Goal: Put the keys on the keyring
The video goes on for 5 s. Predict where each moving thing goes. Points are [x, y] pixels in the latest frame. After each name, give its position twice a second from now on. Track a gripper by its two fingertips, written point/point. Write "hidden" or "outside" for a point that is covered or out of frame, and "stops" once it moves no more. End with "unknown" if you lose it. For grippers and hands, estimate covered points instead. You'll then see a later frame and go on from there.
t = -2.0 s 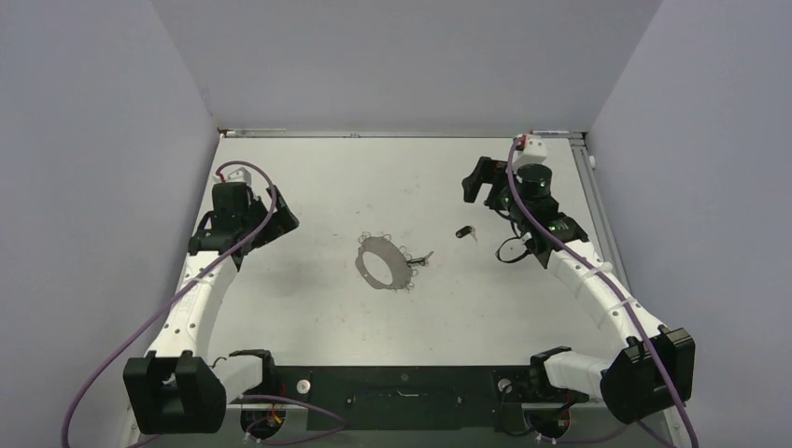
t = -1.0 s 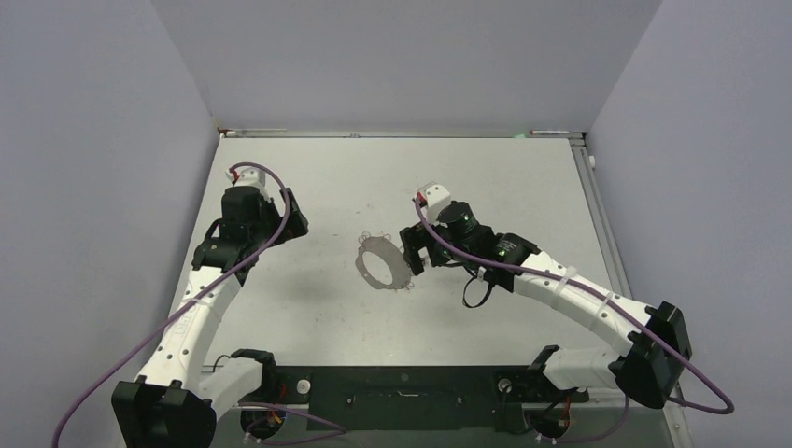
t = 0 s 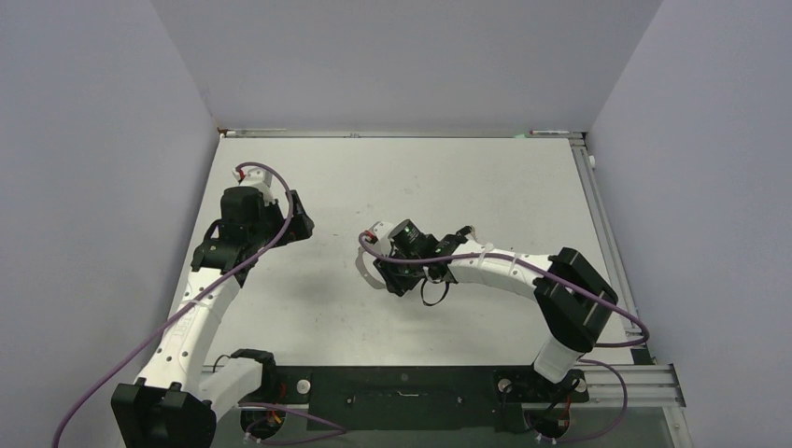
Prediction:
large flat metal keyring: [384, 262] [384, 262] [384, 259] [384, 256] [390, 255] [402, 257] [400, 259] [395, 247] [405, 236] [405, 239] [400, 243]
robot's left gripper: [275, 231]/[312, 223] [276, 231]/[312, 223] [276, 231]/[312, 223] [278, 231]/[314, 224] [293, 223]/[325, 220] [323, 215]/[351, 227] [353, 228]/[376, 254] [377, 234]/[397, 268] [377, 227]/[405, 251] [382, 223]/[410, 245] [387, 229]/[400, 239]
robot's right gripper: [390, 289]/[398, 281] [389, 288]/[396, 281] [390, 287]/[393, 284] [391, 288]/[393, 285] [389, 255]/[392, 252] [398, 238]/[400, 235] [393, 236]/[396, 233] [392, 221]/[394, 218] [400, 212]/[403, 209] stops

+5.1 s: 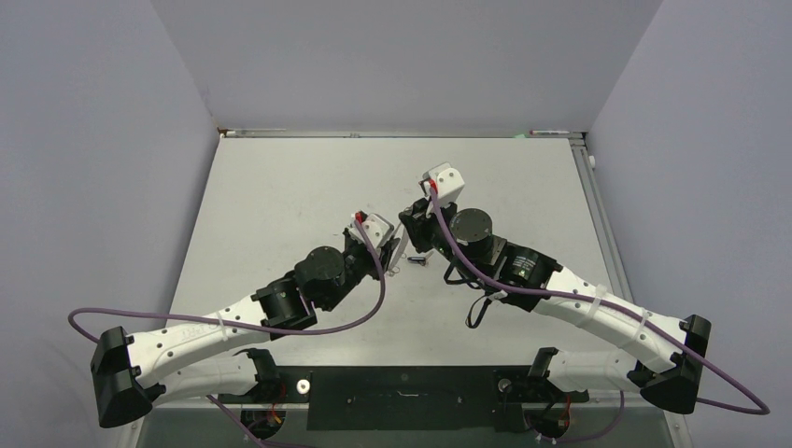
large flat metal keyring: [400, 244] [395, 244] [392, 245] [388, 246] [384, 249] [376, 256] [370, 270] [373, 276] [400, 273] [403, 277] [407, 279]
robot's left gripper: [388, 230]/[398, 237] [392, 234]/[394, 236] [389, 236]/[391, 238] [387, 237]/[389, 239] [384, 242]/[386, 244] [378, 248]/[380, 249] [383, 249]/[385, 251] [382, 245]/[387, 250] [364, 234]/[379, 257] [378, 241]/[384, 258] [397, 248]/[397, 263]
robot's right gripper: [401, 214]/[404, 212] [400, 215]/[403, 213] [396, 218]/[399, 216] [391, 218]/[394, 216] [386, 226]/[389, 224] [376, 236]/[379, 233] [374, 240]/[377, 237] [385, 244]/[388, 241] [404, 237]/[405, 234] [405, 250]/[405, 245] [408, 252]/[408, 248]

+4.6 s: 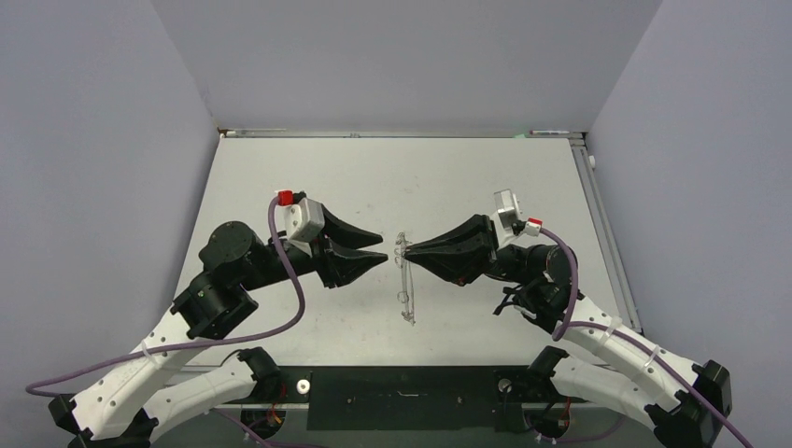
large flat metal keyring: [406, 278] [408, 280] [410, 281] [417, 282] [431, 281] [430, 279] [421, 276] [411, 271] [407, 267] [408, 269] [412, 272]
robot's left gripper: [382, 239]/[387, 254] [402, 251]/[402, 264] [408, 251]/[408, 261] [410, 253]/[410, 262] [410, 258]/[410, 264] [409, 263]/[409, 266] [404, 257]/[404, 259] stops
robot's right gripper: [407, 251]/[407, 247] [408, 252]/[408, 248] [409, 252]/[409, 247] [405, 255]/[405, 250] [397, 255]/[397, 250] [394, 257]/[394, 252] [392, 269]/[394, 242] [399, 258]/[405, 233] [400, 255]/[403, 239] [398, 254]/[400, 242] [396, 251]/[397, 244]

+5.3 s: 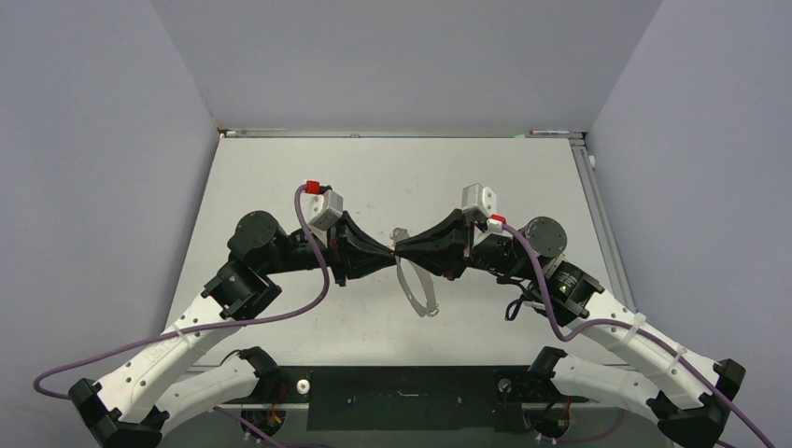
large flat metal keyring: [415, 272] [406, 265] [401, 272] [401, 271] [402, 270] [399, 280] [401, 275] [405, 273] [399, 268] [391, 261] [384, 255]
robot's left gripper: [400, 256]/[401, 258] [400, 256]/[400, 259] [391, 248]/[395, 268] [383, 241]/[386, 259] [389, 241]/[390, 253] [397, 245]/[397, 255] [399, 247]/[399, 254] [400, 249]/[401, 252] [399, 245]/[399, 247] [386, 235]/[388, 237] [374, 235]/[376, 236]
robot's right gripper: [394, 249]/[395, 244] [394, 248]/[395, 244] [402, 247]/[403, 242] [405, 249]/[406, 244] [406, 250]/[406, 244] [406, 250]/[406, 245] [405, 250]/[406, 245] [402, 251]/[403, 245] [410, 256]/[416, 229] [437, 199]/[466, 189] [442, 224]/[469, 225]

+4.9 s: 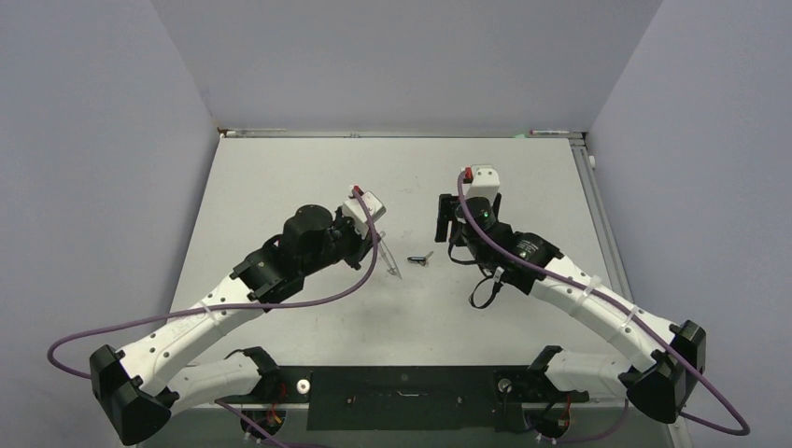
large flat metal keyring: [386, 252] [379, 263] [380, 263] [381, 258] [384, 258] [384, 261] [386, 264] [388, 266] [388, 270] [392, 275] [396, 273]
key with black tag: [420, 260] [420, 260] [420, 260] [420, 260] [420, 260] [420, 259] [421, 257] [422, 244] [419, 249] [413, 257] [403, 265]
robot's left gripper: [378, 236]/[380, 238] [369, 236]/[370, 237] [371, 238]/[372, 240] [372, 240]/[374, 242] [374, 241]/[375, 243] [376, 243]/[377, 245] [377, 244]/[379, 246] [379, 246]/[381, 248] [383, 249]/[385, 251] [387, 252]/[388, 254] [392, 257]/[393, 259]
robot's right gripper: [441, 220]/[470, 218] [441, 239]/[462, 239] [427, 263]/[440, 261] [424, 263]/[433, 261] [424, 264]/[431, 262] [425, 261]/[430, 260] [427, 258]/[429, 258] [425, 235]/[428, 234] [423, 243]/[426, 242] [414, 253]/[416, 250] [406, 262]/[407, 258]

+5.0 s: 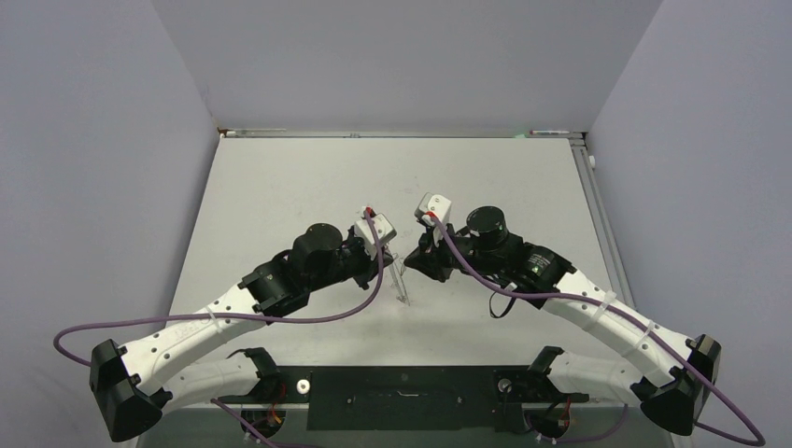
robot's right gripper: [405, 262]/[407, 258] [402, 256]/[404, 252] [402, 260]/[404, 256] [400, 258]/[401, 255] [399, 258]/[401, 255] [400, 254]/[401, 251] [399, 255]/[401, 252] [394, 263]/[408, 243] [405, 260]/[416, 237] [392, 268]/[399, 245] [391, 264]/[393, 251]

